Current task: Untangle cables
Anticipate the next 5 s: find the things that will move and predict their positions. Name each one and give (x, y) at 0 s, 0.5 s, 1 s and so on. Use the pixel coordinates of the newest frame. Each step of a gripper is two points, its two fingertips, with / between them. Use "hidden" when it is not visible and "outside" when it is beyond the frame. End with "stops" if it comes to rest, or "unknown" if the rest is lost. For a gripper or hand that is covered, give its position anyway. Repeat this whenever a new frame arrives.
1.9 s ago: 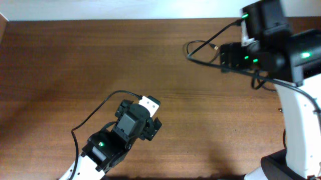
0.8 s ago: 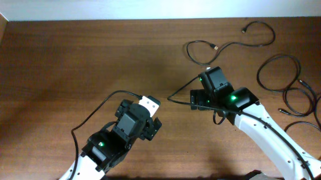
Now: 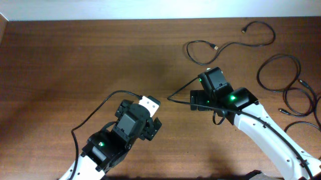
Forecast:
robot's left gripper: (133, 103)/(156, 118) (133, 103)/(156, 118) (133, 103)/(156, 118) (133, 103)/(156, 118) (133, 103)/(156, 118) (132, 104)/(155, 119) (119, 109)/(145, 122) (119, 103)/(145, 113) (105, 101)/(132, 107) (101, 104)/(125, 106) (96, 109)/(121, 110)

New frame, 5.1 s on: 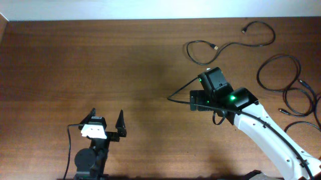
robot's right gripper: (194, 99)/(219, 98) (194, 99)/(219, 98) (194, 99)/(219, 98) (194, 99)/(219, 98) (194, 99)/(219, 98) (195, 99)/(220, 97) (213, 88)/(240, 90) (233, 77)/(262, 78) (232, 89)/(260, 88) (231, 99)/(257, 98) (234, 105)/(260, 105)

